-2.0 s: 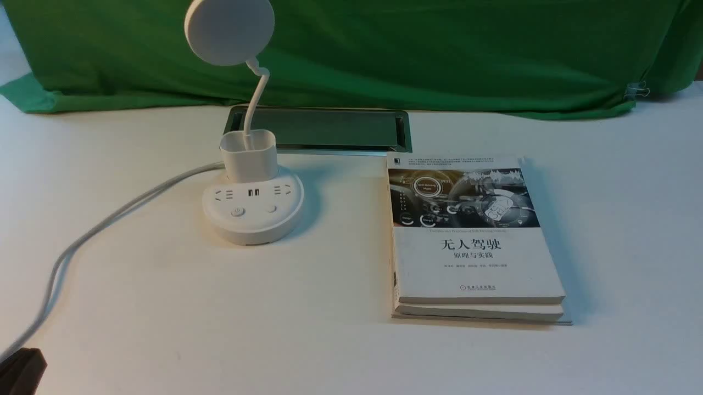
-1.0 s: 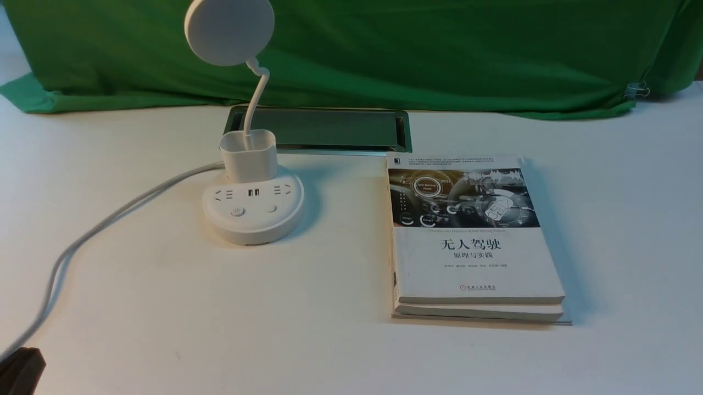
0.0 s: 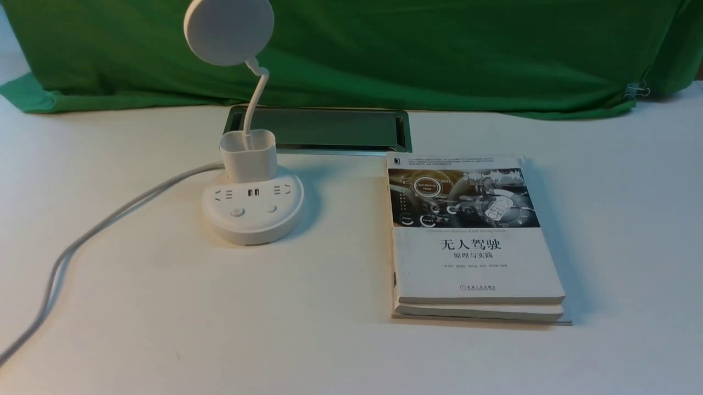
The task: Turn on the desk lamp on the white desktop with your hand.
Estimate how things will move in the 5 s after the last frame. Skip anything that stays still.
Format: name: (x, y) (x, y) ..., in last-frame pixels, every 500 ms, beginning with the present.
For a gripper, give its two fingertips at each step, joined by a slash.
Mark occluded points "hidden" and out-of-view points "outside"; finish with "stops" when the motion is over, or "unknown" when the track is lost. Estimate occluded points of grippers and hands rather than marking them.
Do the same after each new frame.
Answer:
robot's left gripper: outside (97, 182)/(100, 182) (256, 215)/(257, 215) (279, 186)/(279, 186) (280, 188)/(280, 188) (281, 197)/(281, 197) (286, 180)/(286, 180) (287, 186)/(287, 186) (284, 177)/(284, 177) (283, 190)/(284, 190) (282, 186)/(282, 186)

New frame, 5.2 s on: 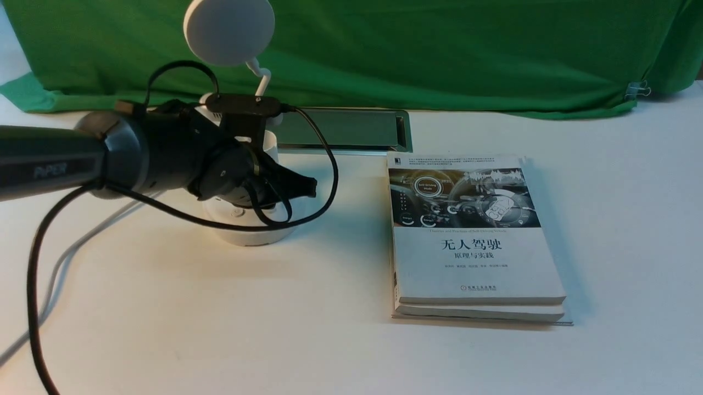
robot's left gripper: (280, 182)/(280, 182) (281, 195)/(281, 195) (278, 190)/(278, 190) (230, 226)/(230, 226) (95, 259)/(96, 259) (15, 240)/(16, 240) outside (16, 347)/(16, 347) stops

